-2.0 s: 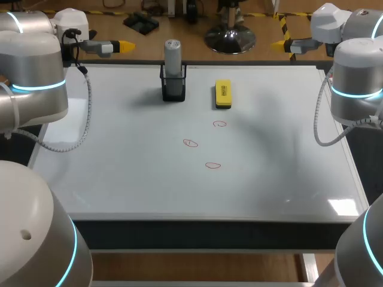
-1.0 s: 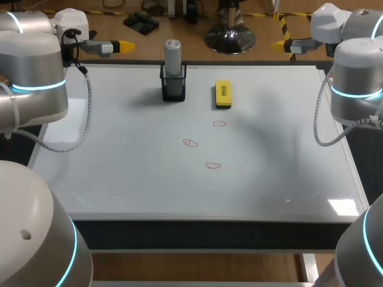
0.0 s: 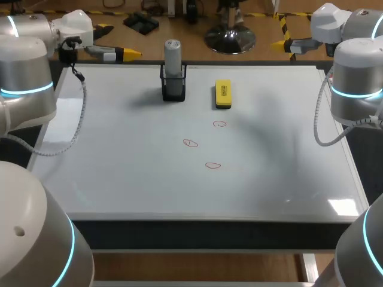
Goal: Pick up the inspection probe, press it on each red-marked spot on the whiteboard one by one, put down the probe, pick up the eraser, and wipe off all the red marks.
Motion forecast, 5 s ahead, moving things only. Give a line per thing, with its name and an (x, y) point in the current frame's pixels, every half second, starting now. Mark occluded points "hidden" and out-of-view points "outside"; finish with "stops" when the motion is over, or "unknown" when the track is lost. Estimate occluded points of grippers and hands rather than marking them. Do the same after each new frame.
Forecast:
grey cylindrical inspection probe: (174, 68) (174, 68) (174, 68) (174, 68) (174, 67) (174, 67) (174, 66) (173, 63) (172, 55) (170, 44) (163, 33)
robot's left gripper: (125, 39) (134, 44) (151, 50) (166, 55) (177, 56) (183, 54) (182, 55) (181, 50) (181, 42) (179, 30) (172, 19)

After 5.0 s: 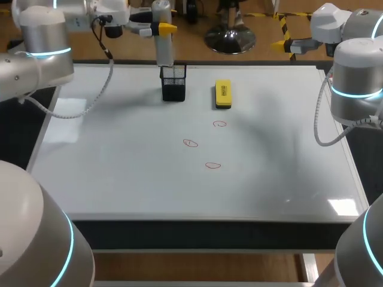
grey cylindrical inspection probe: (163, 33) (143, 36) (133, 43) (123, 50) (114, 57) stops
robot's left gripper: (172, 19) (151, 23) (129, 36) (121, 43) stops
robot's right gripper: (290, 32) (290, 32) (290, 32) (290, 32) (290, 32) (275, 44) (257, 56) (250, 60) (250, 61) (245, 69) (232, 71)

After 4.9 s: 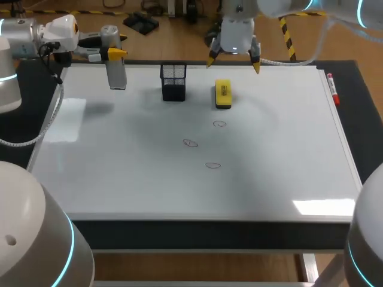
grey cylindrical inspection probe: (114, 57) (114, 57) (114, 57) (114, 57) (114, 57) (114, 57) (114, 57) (114, 57) (114, 57) (114, 57) (118, 64)
yellow whiteboard eraser: (223, 94) (223, 94) (223, 94) (223, 94) (225, 91) (236, 88) (259, 95) (283, 105) (298, 111) (301, 112) (302, 113)
robot's right gripper: (234, 70) (227, 81) (227, 91) (227, 92) (227, 90) (237, 84) (262, 92) (287, 104) (303, 110) stops

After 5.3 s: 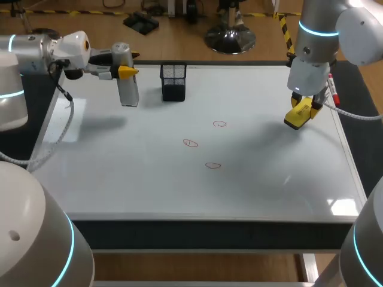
grey cylindrical inspection probe: (125, 75) (147, 93) (167, 106) (180, 112) (187, 113) (189, 114) (189, 114) (189, 113) (176, 115) (151, 121) (124, 129)
robot's left gripper: (133, 61) (155, 80) (176, 94) (192, 99) (198, 101) (199, 101) (199, 101) (199, 101) (187, 101) (157, 108) (130, 115)

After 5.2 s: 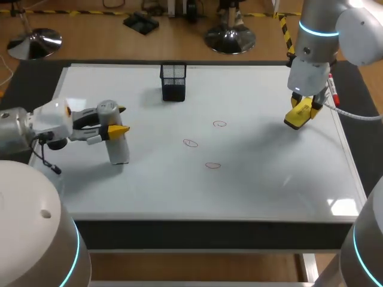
grey cylindrical inspection probe: (114, 132) (104, 137) stops
yellow whiteboard eraser: (302, 113) (302, 113) (294, 112) (248, 121) (209, 130) (187, 133) (181, 134) (183, 136) (188, 138) (196, 140) (202, 137)
robot's left gripper: (121, 117) (110, 121) stops
robot's right gripper: (305, 111) (305, 111) (297, 111) (245, 116) (211, 127) (187, 129) (181, 132) (182, 134) (190, 135) (198, 137) (201, 135)

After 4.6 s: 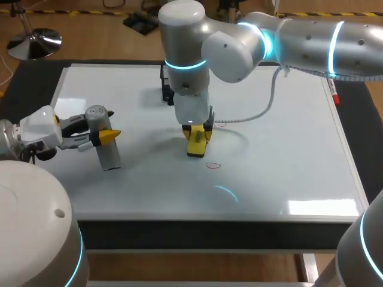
yellow whiteboard eraser: (197, 140) (203, 136) (236, 132) (223, 136) (197, 137) (190, 139) (195, 139) (220, 137) (249, 135) (277, 132) (308, 135)
robot's right gripper: (200, 137) (205, 132) (239, 127) (223, 132) (195, 133) (190, 136) (196, 136) (205, 136) (231, 126) (276, 128) (313, 133)

